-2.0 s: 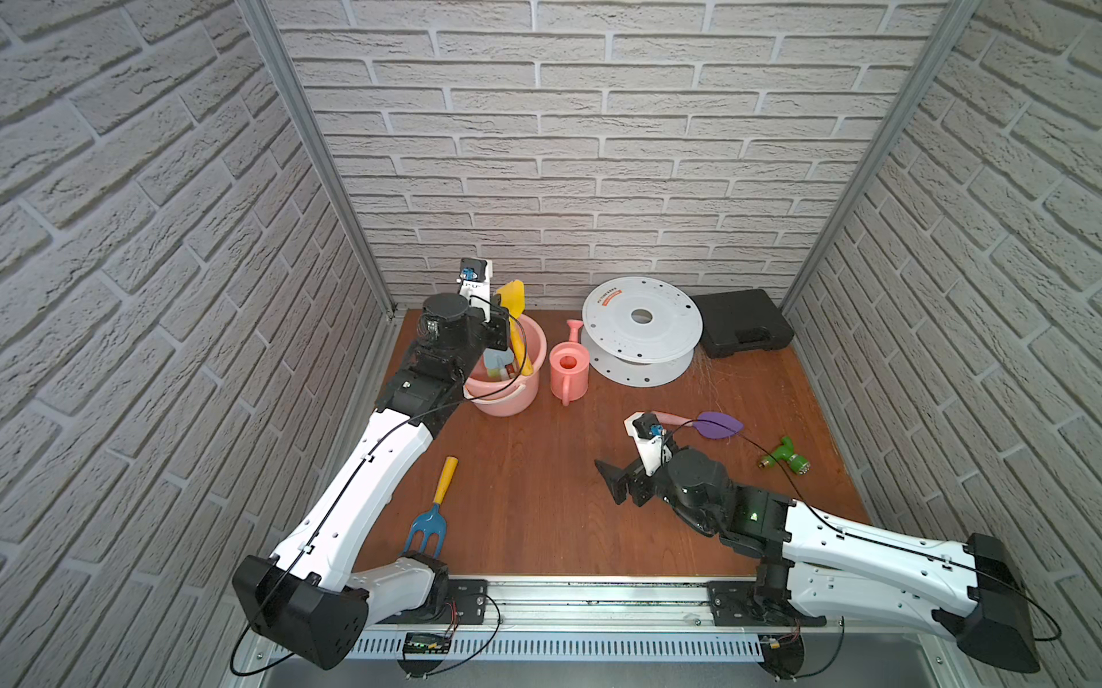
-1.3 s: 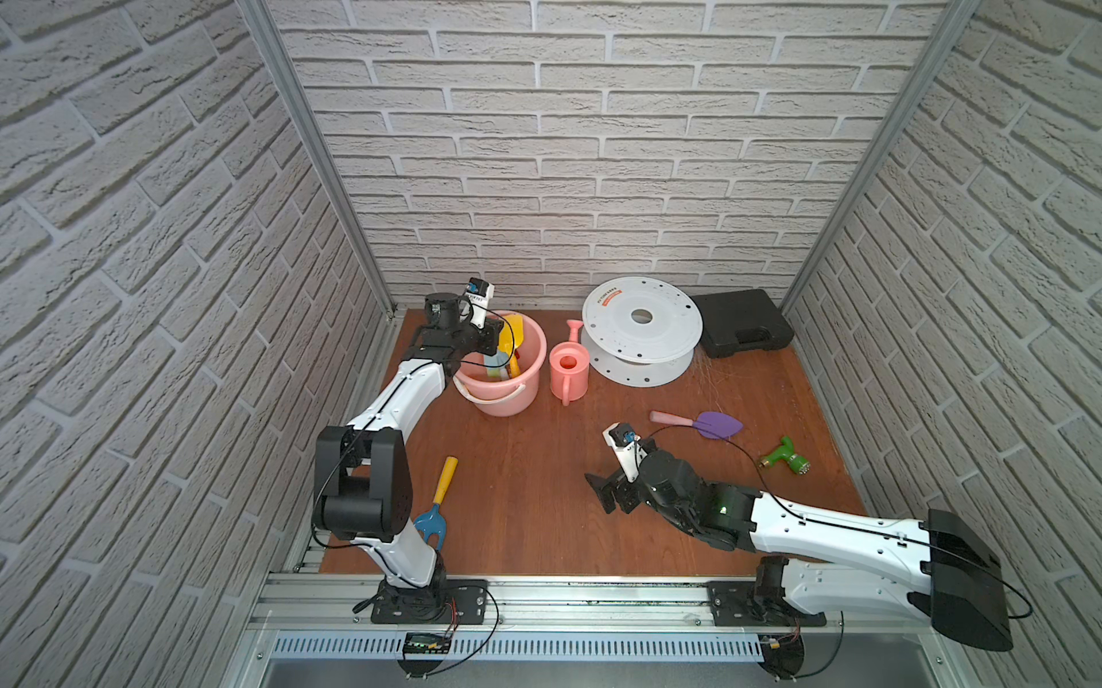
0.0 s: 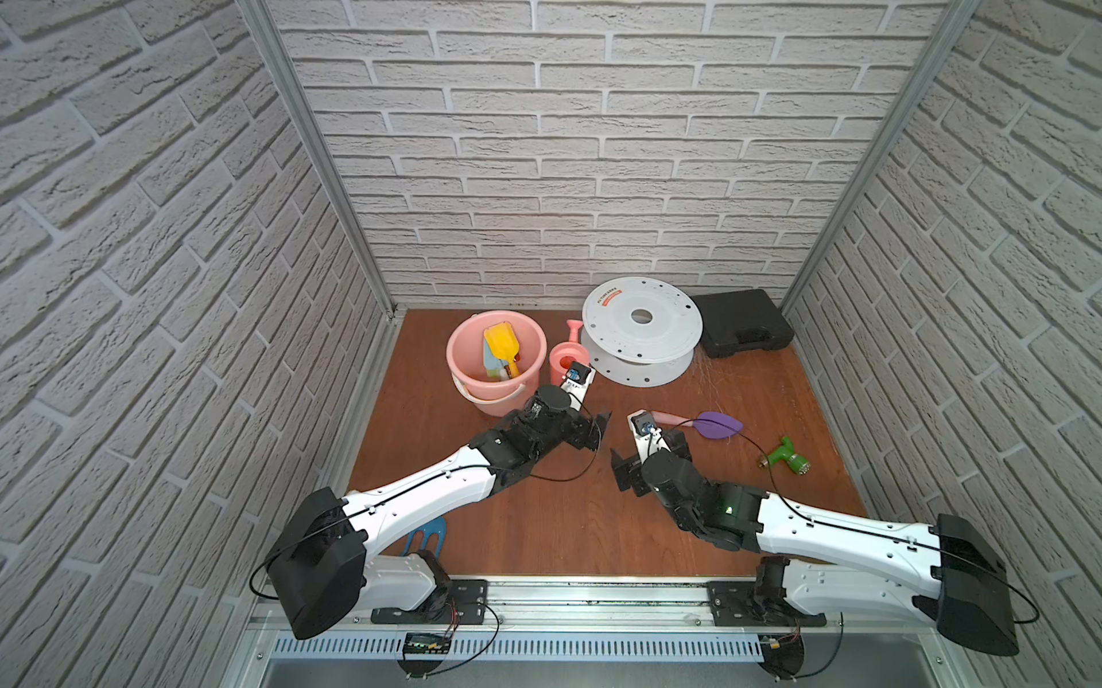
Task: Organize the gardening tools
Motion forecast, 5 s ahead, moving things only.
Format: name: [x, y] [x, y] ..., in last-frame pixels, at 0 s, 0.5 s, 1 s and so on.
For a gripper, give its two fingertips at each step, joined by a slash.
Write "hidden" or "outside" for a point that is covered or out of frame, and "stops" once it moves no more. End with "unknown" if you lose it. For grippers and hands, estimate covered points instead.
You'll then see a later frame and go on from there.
purple trowel with pink handle: [701, 423] [701, 423] [701, 423] [701, 424] [701, 428] [703, 432] [688, 423] [636, 392] [624, 400] [628, 401] [602, 390]
robot's left gripper: [569, 395]/[609, 411] [565, 411]/[605, 428] [561, 412]/[601, 428] [560, 412]/[601, 427] [561, 412]/[601, 427] [561, 411]/[601, 427] [554, 410]/[595, 424] [578, 384]/[611, 393] [603, 378]/[622, 383] [604, 386]/[608, 387] [594, 373]/[595, 373]
robot's right gripper: [614, 448]/[656, 430] [663, 435]/[708, 433] [670, 426]/[710, 437] [655, 405]/[692, 419] [671, 430]/[704, 441] [678, 443]/[689, 446] [675, 438]/[686, 440] [640, 435]/[651, 432] [626, 443]/[637, 438] [630, 441]/[640, 435] [613, 447]/[650, 429]

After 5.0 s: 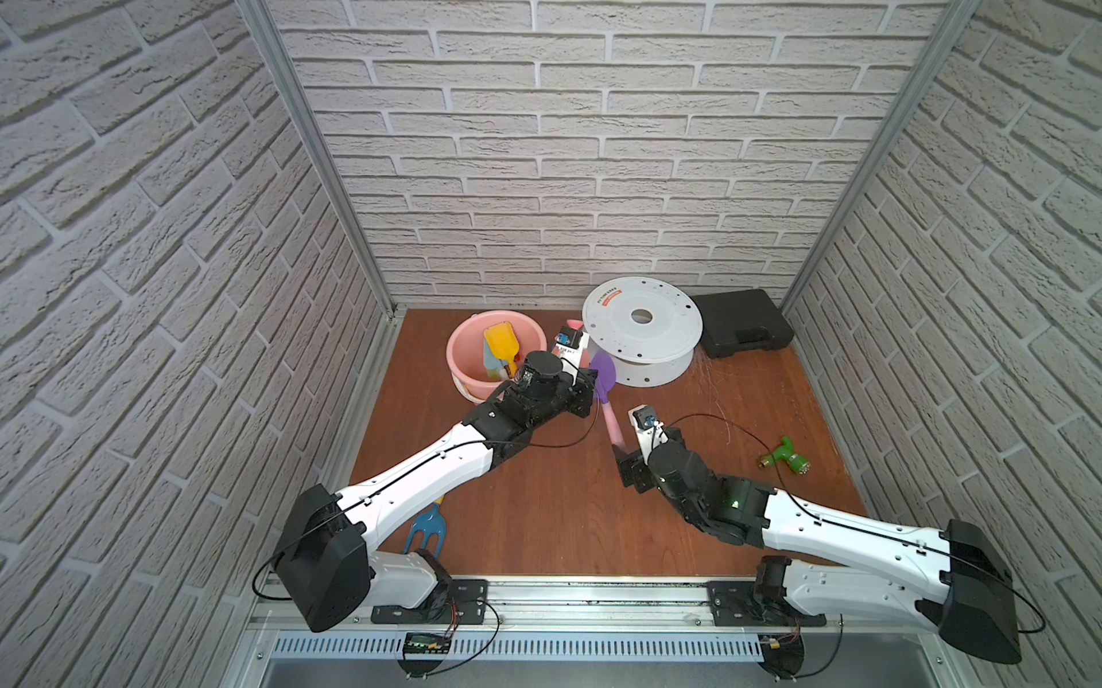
purple trowel with pink handle: [606, 394] [544, 338] [491, 298] [508, 342] stops
blue garden fork with yellow handle: [434, 511] [434, 511] [434, 511] [434, 511] [434, 511] [434, 511] [434, 511] [439, 508] [462, 496] [489, 483] [562, 467]
robot's left gripper: [597, 375]/[597, 375] [545, 313]/[545, 313] [481, 283]/[481, 283] [498, 322]/[505, 324] [466, 309]/[504, 313] [426, 384]/[469, 371] [426, 471]/[464, 447] [431, 487]/[463, 465] [445, 480]/[460, 469] [473, 463]/[481, 458] [557, 436]/[567, 435]
robot's right gripper: [614, 446]/[650, 429] [605, 455]/[644, 433] [602, 457]/[641, 435] [601, 458]/[640, 436] [601, 458]/[640, 437] [597, 463]/[635, 440] [600, 463]/[638, 439] [600, 463]/[638, 440] [600, 463]/[638, 440] [601, 461]/[640, 439] [632, 436]/[676, 425]

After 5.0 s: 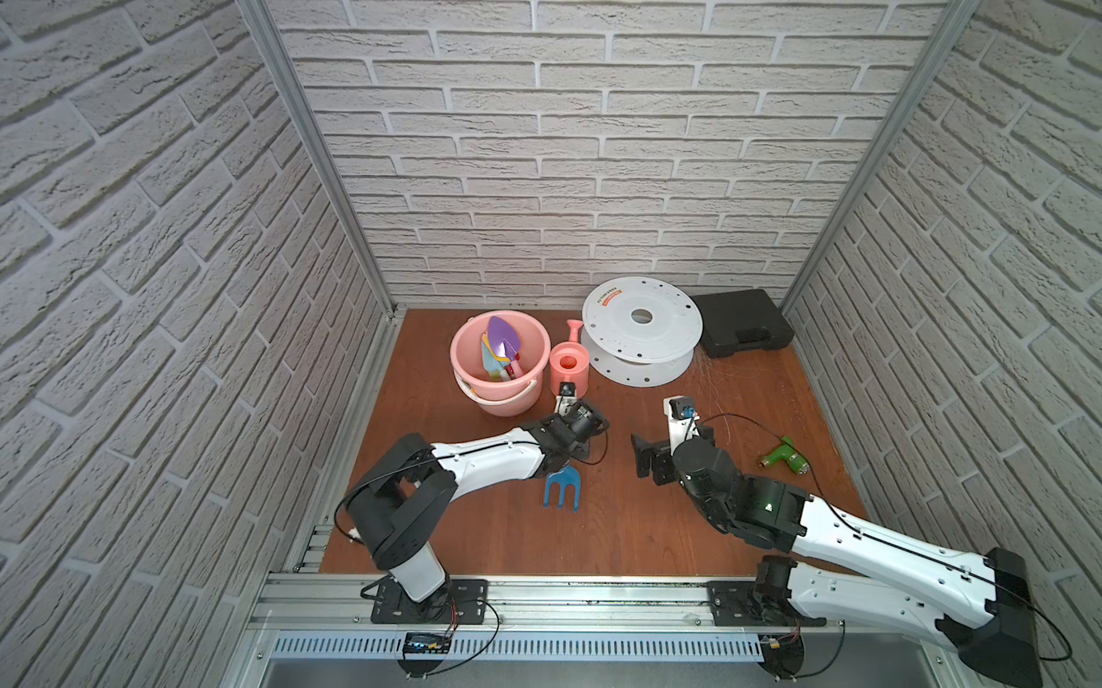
blue garden fork with yellow handle: [567, 466] [588, 469] [591, 468] [589, 470] [588, 473] [590, 476] [592, 472] [597, 456] [606, 439] stops
robot's left gripper: [564, 435]/[574, 434] [606, 450]/[614, 456] [609, 458]/[619, 473] [569, 436]/[602, 461] [537, 423]/[575, 436] [535, 423]/[573, 436] [524, 424]/[563, 432] [517, 431]/[546, 428] [570, 435]/[583, 432] [578, 423]/[587, 421] [588, 420]/[590, 420]
robot's right gripper: [634, 435]/[678, 425] [652, 427]/[697, 423] [652, 431]/[695, 427] [633, 446]/[671, 434] [594, 473]/[621, 451] [588, 478]/[610, 456] [594, 488]/[599, 482] [598, 466]/[603, 460] [612, 451]/[618, 446] stops

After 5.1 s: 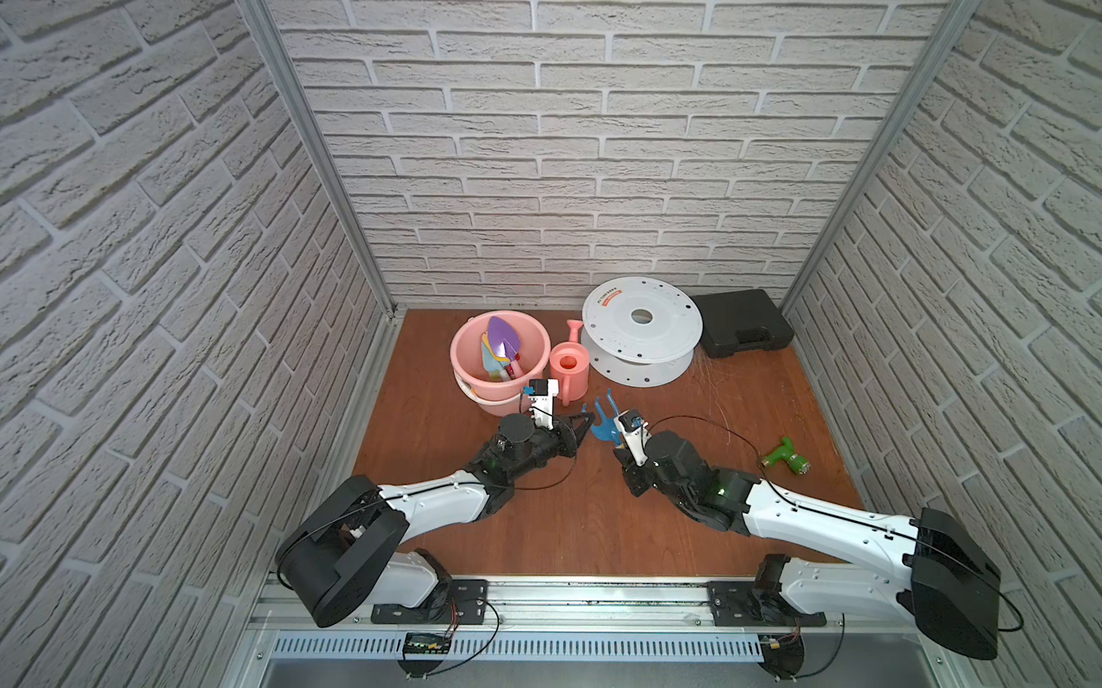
blue garden fork with yellow handle: [613, 437] [608, 428] [563, 363] [523, 319] [502, 313] [503, 336] [507, 341] [511, 346] [500, 348] [493, 353] [494, 356]
robot's left gripper: [591, 418]/[592, 418] [589, 411]/[590, 411] [544, 348]/[545, 349] [506, 292]/[508, 292] [492, 292]/[493, 292] [496, 318]/[497, 318] [508, 326]/[509, 326] [501, 332]/[502, 332] [488, 323]/[489, 323] [485, 342]/[486, 342] [480, 339]/[495, 341]
robot's right gripper: [615, 452]/[622, 447] [606, 455]/[633, 437] [608, 454]/[643, 430] stops

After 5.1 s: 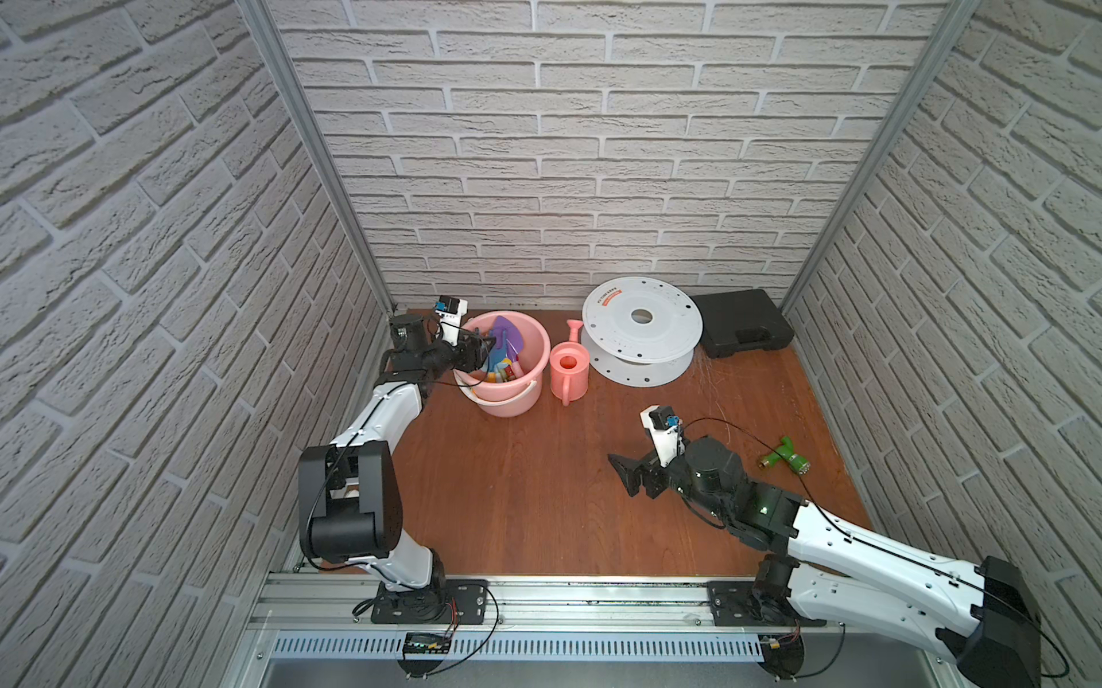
purple trowel with pink handle: [510, 344] [508, 344] [508, 344] [508, 344] [511, 348] [510, 351] [497, 352] [487, 353] [482, 353] stops
robot's left gripper: [476, 338]/[494, 340] [452, 314]/[486, 314] [431, 376]/[472, 366] [423, 363]/[465, 351] [410, 361]/[453, 350] [412, 359]/[454, 349] [420, 357]/[464, 353] [427, 372]/[470, 372] [441, 344]/[482, 349] [433, 342]/[478, 348] [430, 406]/[474, 405]
robot's right gripper: [610, 456]/[644, 433] [612, 453]/[647, 431] [646, 432]/[690, 419] [685, 405]/[727, 397] [706, 401]/[748, 401] [699, 396]/[739, 395] stops

